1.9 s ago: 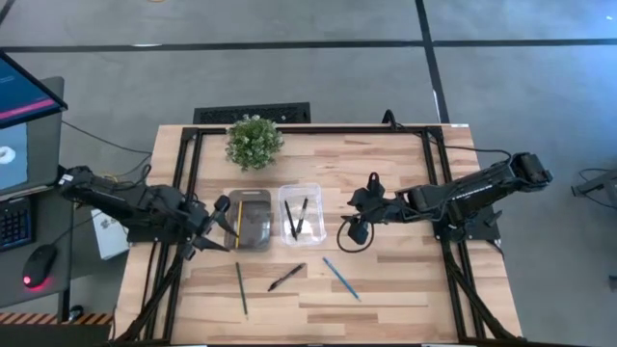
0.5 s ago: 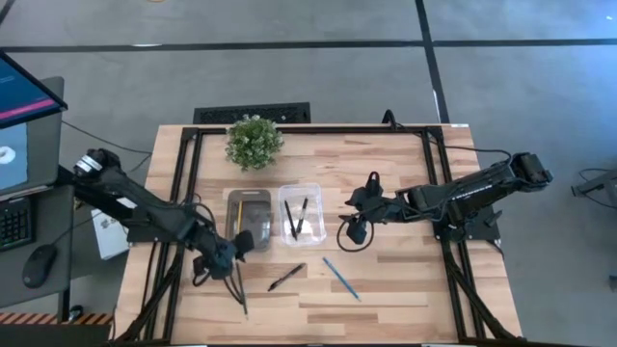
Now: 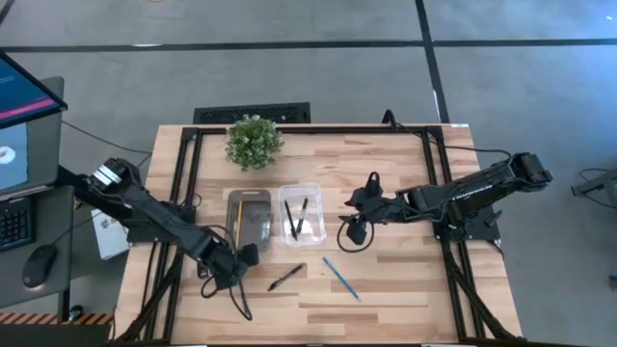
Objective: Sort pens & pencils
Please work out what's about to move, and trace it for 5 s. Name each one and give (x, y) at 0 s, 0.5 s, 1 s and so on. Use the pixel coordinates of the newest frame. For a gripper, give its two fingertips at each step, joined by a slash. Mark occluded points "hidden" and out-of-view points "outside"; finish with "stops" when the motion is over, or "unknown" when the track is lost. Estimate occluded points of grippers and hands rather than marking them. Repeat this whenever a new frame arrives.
green pencil: (242, 290) (242, 290) (242, 290) (242, 290) (242, 290) (242, 290) (241, 290) (240, 291) (241, 281) (243, 255) (245, 229)
robot's left gripper: (245, 268)/(234, 271) (242, 269)/(231, 271) (235, 271)/(224, 274) (233, 271)/(226, 273) (235, 271)/(230, 273) (234, 272)/(231, 273) (234, 273)/(233, 273) (234, 273)/(234, 274) (237, 276)/(236, 276) (238, 267)/(238, 267) (243, 222)/(243, 222)

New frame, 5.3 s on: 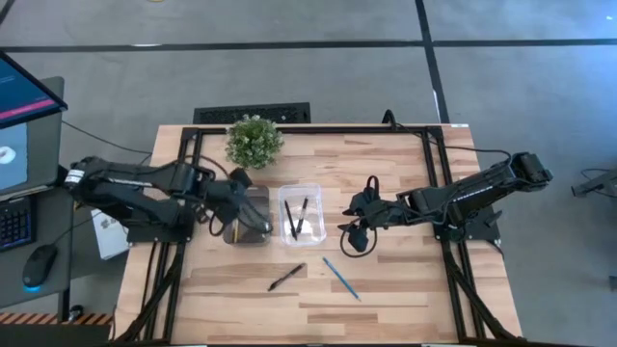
green pencil: (247, 213) (250, 214) (254, 215) (257, 216) stops
robot's left gripper: (235, 199)/(235, 199) (235, 195)/(235, 195) (239, 201)/(239, 201) (237, 201)/(237, 202) (243, 204)/(242, 205) (241, 208)/(239, 209) (241, 204)/(240, 205) (243, 203)/(242, 204) (242, 197)/(241, 198) (255, 187)/(255, 189) (252, 187)/(252, 190)

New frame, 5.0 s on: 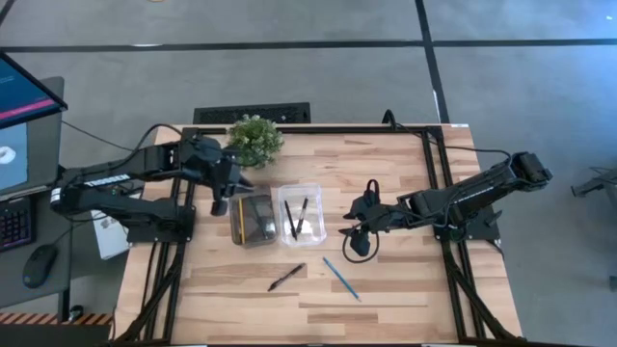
robot's left gripper: (252, 187)/(252, 190) (257, 185)/(256, 195) (265, 207)/(266, 217) (278, 251)/(278, 262) (285, 268)/(287, 278) (277, 279)/(280, 288) (271, 278)/(275, 286) (273, 280)/(278, 289) (279, 282)/(283, 291) (274, 279)/(279, 287) (273, 281)/(277, 288)

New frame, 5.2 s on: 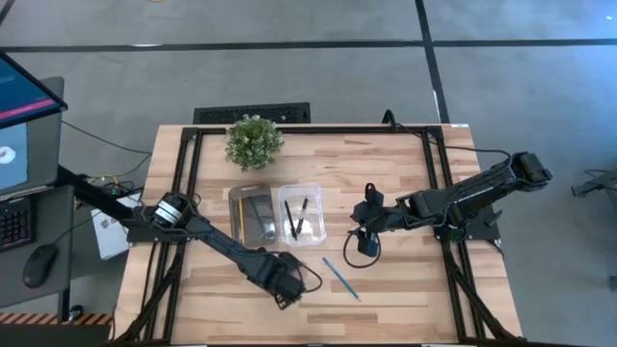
black pen: (285, 276) (286, 276) (292, 273) (292, 273) (297, 249) (302, 218) (304, 208) (306, 212) (308, 220) (308, 222) (310, 225)
robot's left gripper: (273, 280)/(276, 283) (275, 281)/(276, 283) (282, 276)/(283, 278) (283, 275)/(283, 277) (287, 261)/(288, 263) (295, 220)/(296, 222) (294, 215)/(295, 216) (296, 215)/(298, 216) (297, 225)/(298, 226) (298, 226)/(299, 228) (304, 225)/(307, 229)

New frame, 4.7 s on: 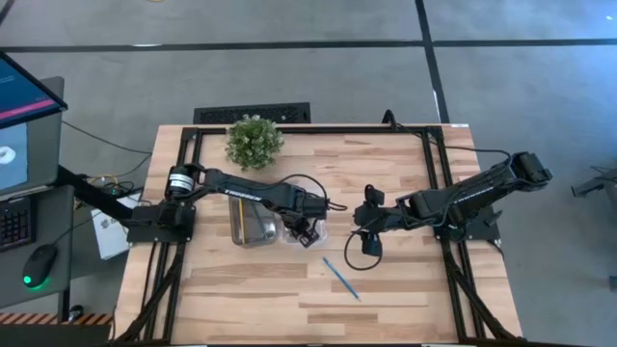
robot's left gripper: (298, 226)/(300, 228) (307, 220)/(310, 224) (304, 179)/(307, 185) (257, 177)/(261, 183) (256, 200)/(259, 205) (270, 222)/(269, 228) (234, 202)/(234, 209) (231, 194)/(231, 201) stops
robot's right gripper: (352, 233)/(353, 217) (353, 233)/(354, 217) (353, 233)/(355, 217) (348, 232)/(350, 216) (344, 225)/(348, 210) (335, 223)/(340, 209) (336, 234)/(343, 224) (334, 249)/(345, 238) (337, 286)/(349, 276) (342, 297)/(354, 287) (341, 297)/(353, 287)

